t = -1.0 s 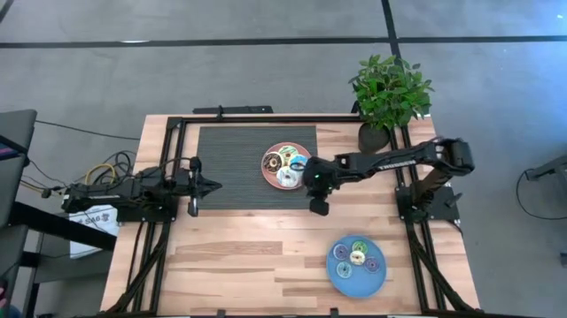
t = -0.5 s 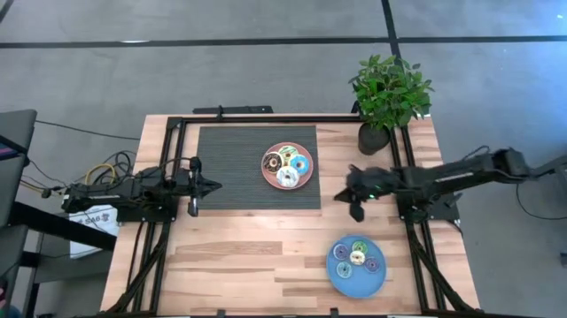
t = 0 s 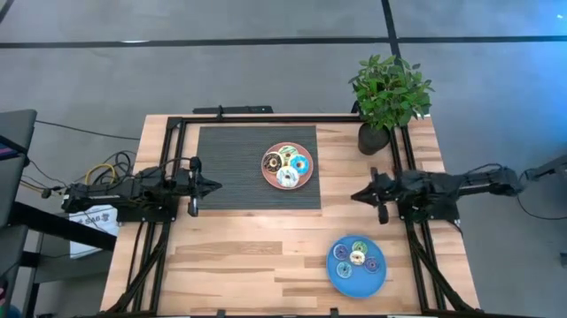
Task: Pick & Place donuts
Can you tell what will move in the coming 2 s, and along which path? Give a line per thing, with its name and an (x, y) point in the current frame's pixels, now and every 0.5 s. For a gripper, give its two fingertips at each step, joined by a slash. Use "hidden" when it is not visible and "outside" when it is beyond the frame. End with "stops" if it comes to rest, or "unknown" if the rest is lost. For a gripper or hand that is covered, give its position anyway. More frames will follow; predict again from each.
robot's right gripper: (350, 198)/(350, 198) (354, 187)/(354, 187) stops

